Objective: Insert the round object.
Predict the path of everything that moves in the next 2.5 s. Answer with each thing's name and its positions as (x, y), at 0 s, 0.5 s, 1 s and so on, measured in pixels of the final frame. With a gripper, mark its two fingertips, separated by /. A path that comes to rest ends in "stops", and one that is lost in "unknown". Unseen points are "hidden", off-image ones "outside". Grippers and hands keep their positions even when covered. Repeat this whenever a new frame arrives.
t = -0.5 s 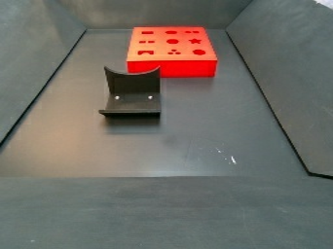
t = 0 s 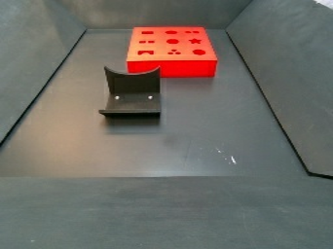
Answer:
green cylinder peg: hidden hidden hidden (166, 12) (169, 19) (172, 25)
robot gripper: outside outside outside (159, 6)/(174, 6) (162, 14)/(177, 14) (165, 23)/(179, 23)

